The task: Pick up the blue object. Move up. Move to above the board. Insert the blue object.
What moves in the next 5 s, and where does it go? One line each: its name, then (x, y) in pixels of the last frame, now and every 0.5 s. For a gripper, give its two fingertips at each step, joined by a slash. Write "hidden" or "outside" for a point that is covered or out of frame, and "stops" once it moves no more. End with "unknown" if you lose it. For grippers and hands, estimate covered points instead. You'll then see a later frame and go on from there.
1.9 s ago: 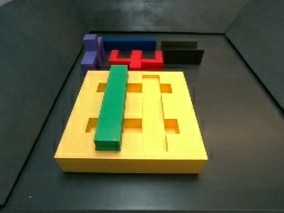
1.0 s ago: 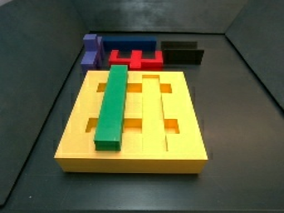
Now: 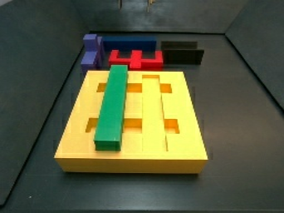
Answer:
robot gripper: (120, 9)/(148, 12) (120, 14)/(147, 19) (121, 19)/(144, 26) (120, 26)/(139, 34) (121, 30)/(135, 40) (123, 33)/(132, 44) (125, 34)/(127, 45) (127, 35)/(127, 46) (127, 39)/(127, 44) stops

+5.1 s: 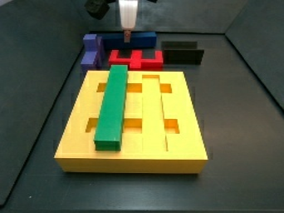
blue rectangular bar: (127, 40) (128, 34) (127, 13) hidden hidden hidden hidden hidden hidden hidden (165, 40)
robot gripper: (127, 39)/(127, 42) (128, 32)/(128, 36) outside outside outside outside outside outside outside outside (148, 36)/(179, 37)

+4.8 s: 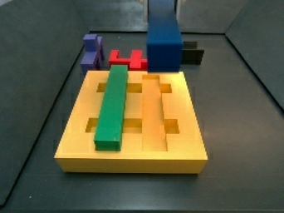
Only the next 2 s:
blue rectangular bar: (163, 26) (168, 61) (167, 84) (159, 92) (154, 97)
robot gripper: (146, 23)/(178, 23) (152, 57)/(181, 57) (152, 81)/(179, 81) (145, 88)/(171, 88) (141, 93)/(166, 93)

